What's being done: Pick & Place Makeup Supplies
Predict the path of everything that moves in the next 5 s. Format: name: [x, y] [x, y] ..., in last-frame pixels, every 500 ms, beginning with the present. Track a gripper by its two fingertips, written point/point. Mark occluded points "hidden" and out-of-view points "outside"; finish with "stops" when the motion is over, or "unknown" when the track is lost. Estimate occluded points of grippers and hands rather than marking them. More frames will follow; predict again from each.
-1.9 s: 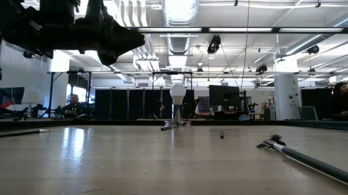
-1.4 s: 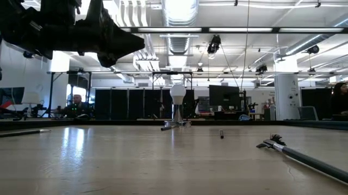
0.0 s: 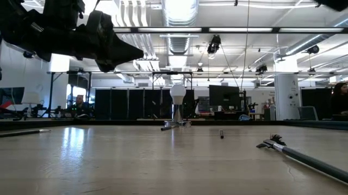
slim black makeup brush: [23, 133] [23, 133] [23, 133] [23, 133] [24, 121] [29, 130] [32, 134] [33, 134] [34, 131] [58, 115] [144, 72]
robot's left gripper: [142, 54]/[142, 53] [139, 67]/[139, 67] [112, 105]/[113, 105] [49, 118]/[56, 119] [49, 128]/[54, 128] [59, 125]/[63, 125] [74, 124]/[80, 122] [68, 134]/[72, 133] [57, 139]/[58, 139] [86, 108]/[86, 108] [157, 48]/[157, 48]
robot's right gripper: outside [215, 29]/[215, 29] [195, 88]/[195, 88] [193, 93]/[193, 93] [194, 93]/[194, 93] [194, 91]/[194, 91] [194, 91]/[194, 91] [194, 91]/[194, 91] [194, 91]/[194, 91] [194, 91]/[194, 91] [184, 62]/[184, 63]

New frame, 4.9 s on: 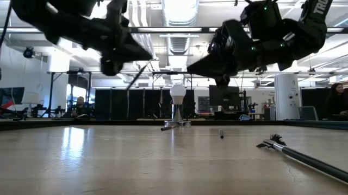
slim black makeup brush: [139, 74] [165, 63] [167, 57] [207, 50] hidden hidden hidden hidden hidden hidden hidden
slim black makeup brush: [221, 134] [221, 134] [221, 134] [221, 134] [221, 134] [221, 134] [221, 134] [221, 134] [221, 134] [221, 134] [208, 133]
robot's left gripper: [149, 59]/[149, 59] [170, 36]/[170, 36] [171, 30]/[171, 30] [166, 35]/[166, 30] [162, 50]/[162, 45] [161, 55]/[161, 51] [159, 64]/[160, 60] [143, 71]/[143, 71] [137, 80]/[137, 80] [136, 82]/[136, 82] [136, 83]/[136, 83]
robot's right gripper: [188, 69]/[188, 69] [170, 39]/[171, 48] [164, 36]/[164, 39] [193, 31]/[193, 32] [281, 6]/[281, 7] outside outside [308, 18]/[308, 30] [234, 87]/[236, 88] [218, 119]/[225, 122] [213, 130]/[219, 132]

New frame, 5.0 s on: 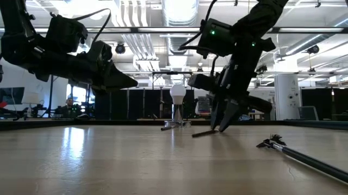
slim black makeup brush: [208, 133] [225, 133] [230, 132] [237, 132] [235, 111] [289, 37] hidden hidden hidden hidden hidden
robot's left gripper: [136, 83]/[136, 83] [136, 83]/[136, 83] [136, 83]/[136, 83] [136, 83]/[136, 83] [136, 83]/[136, 83] [134, 85]/[134, 85] [135, 84]/[135, 84] [135, 84]/[135, 84] [135, 87]/[135, 87] [147, 103]/[150, 101] [156, 124]/[162, 124]
robot's right gripper: [213, 130]/[219, 132] [212, 133]/[214, 134] [216, 136]/[218, 136] [216, 131]/[218, 131] [214, 105]/[215, 105] [253, 34]/[253, 34] outside outside outside [343, 1]/[343, 1] [275, 38]/[275, 38]

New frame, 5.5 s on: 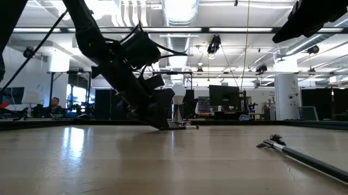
slim black makeup brush: [179, 128] [177, 108] [176, 87] [176, 70] [182, 64] [188, 58] hidden hidden hidden hidden hidden
robot's left gripper: [159, 125]/[165, 125] [158, 133]/[159, 133] [155, 111]/[156, 110] [161, 75]/[161, 75] [162, 70]/[162, 70] [162, 72]/[164, 71] [157, 76]/[159, 74] [158, 76]/[159, 75] [158, 76]/[159, 75] [157, 77]/[158, 76] [143, 85]/[143, 85]
robot's right gripper: [274, 41]/[274, 41] [271, 39]/[271, 39] [237, 54]/[237, 54] [196, 48]/[198, 53] [181, 46]/[185, 54] [184, 44]/[184, 44] [219, 29]/[219, 29] [272, 3]/[272, 4] outside outside outside

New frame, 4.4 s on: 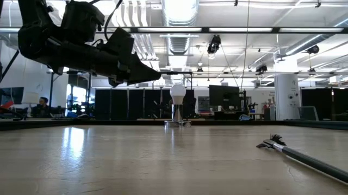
black eyebrow comb brush: [306, 158] [306, 158] [306, 158] [306, 158] [306, 159] [294, 150] [288, 147] [285, 130] [284, 102] [283, 73] hidden
robot's left gripper: [158, 76]/[159, 75] [146, 86]/[146, 86] [139, 81]/[139, 81] [138, 84]/[138, 84] [137, 86]/[137, 86] stops
robot's right gripper: outside outside [274, 3]/[274, 4] [270, 74]/[281, 80] [277, 137]/[295, 140] [254, 142]/[257, 142] [236, 101]/[236, 101] [252, 130]/[259, 131] [252, 149]/[256, 149] [233, 88]/[233, 88] outside

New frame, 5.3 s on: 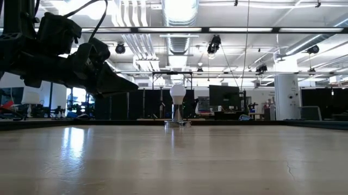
robot's left gripper: [137, 87]/[137, 87] [137, 87]/[137, 87] [137, 88]/[137, 88] [129, 82]/[129, 82] [115, 78]/[115, 78] [115, 74]/[115, 74] [117, 71]/[117, 71] [116, 77]/[116, 77] [107, 73]/[107, 73] [99, 64]/[99, 64] [92, 59]/[92, 59]
robot's right gripper: outside outside outside outside outside outside [298, 8]/[298, 8] [245, 43]/[245, 43] [255, 43]/[255, 43] [261, 52]/[261, 52] [262, 60]/[262, 60]

